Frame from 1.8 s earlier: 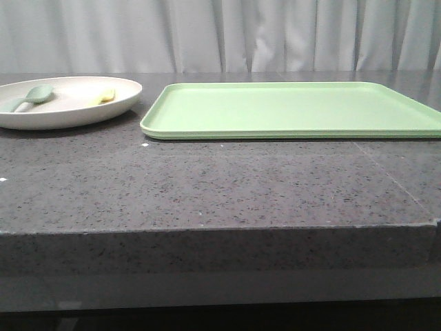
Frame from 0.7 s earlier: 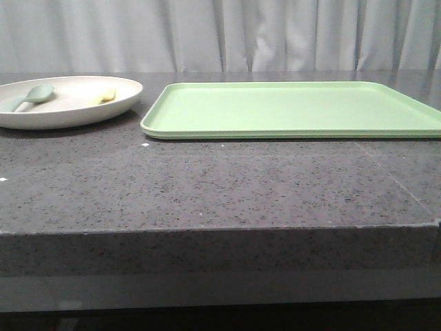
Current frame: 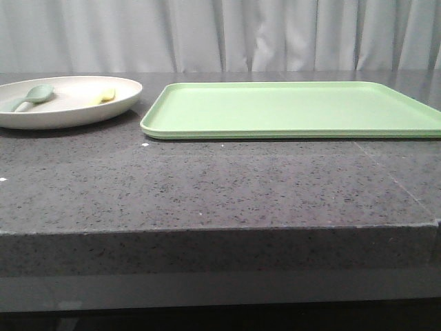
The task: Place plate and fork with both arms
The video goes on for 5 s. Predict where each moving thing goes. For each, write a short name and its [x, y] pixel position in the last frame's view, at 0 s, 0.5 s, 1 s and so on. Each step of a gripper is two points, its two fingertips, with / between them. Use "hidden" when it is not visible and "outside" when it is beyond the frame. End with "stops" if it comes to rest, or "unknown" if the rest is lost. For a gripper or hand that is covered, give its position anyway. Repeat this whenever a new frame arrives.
cream round plate: [61, 102] [61, 102] [61, 102] [61, 102] [61, 102] [61, 102] [61, 102] [60, 102] [70, 96] [101, 76] [159, 64]
yellow plastic fork: [99, 99] [99, 99] [99, 99] [99, 99] [99, 99] [99, 99] [99, 99] [99, 99] [111, 92] [146, 73] [202, 62]
pale green spoon: [26, 99] [26, 99] [26, 99] [26, 99] [26, 99] [26, 99] [26, 99] [26, 99] [37, 92] [72, 73] [129, 60]
robot's left gripper: outside outside outside outside outside outside outside outside outside outside [86, 65]/[88, 64]

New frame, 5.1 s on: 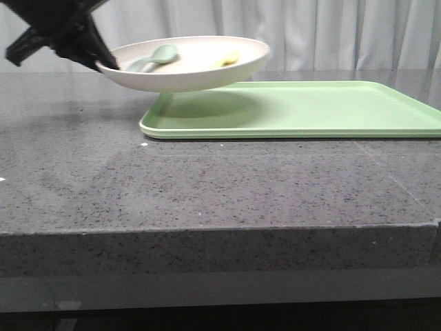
cream round plate: [183, 64] [247, 76] [265, 91] [281, 93] [289, 97] stops
yellow plastic fork: [223, 62] [277, 76] [292, 95] [306, 97] [316, 100] stops
pale green spoon: [151, 60] [206, 73] [226, 86] [242, 85] [248, 91] stops
robot's left gripper: [108, 64]/[110, 63] [171, 79]/[173, 78] [187, 89]/[188, 88] [209, 92]/[211, 91] [206, 84]/[224, 75] [155, 1]/outside outside outside outside stops
robot's right gripper: outside outside outside outside outside outside outside outside [352, 5]/[401, 11] [309, 42]/[353, 47] [293, 72]/[333, 78]

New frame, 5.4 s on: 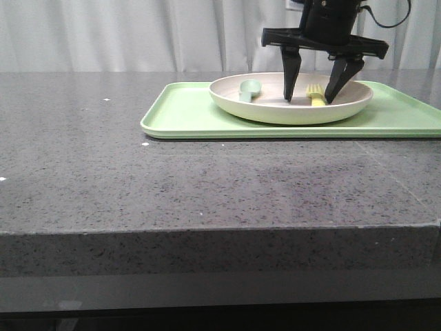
yellow plastic fork: [316, 101] [316, 101] [313, 100] [322, 63] hidden hidden [408, 108] [401, 112] stops
robot's right gripper: [293, 88]/[325, 92] [301, 90]/[324, 93] [307, 91]/[318, 92] [310, 61]/[321, 63] outside [428, 47]/outside [393, 96]/[404, 97] [385, 95]/[410, 98] [396, 54]/[426, 57] outside outside

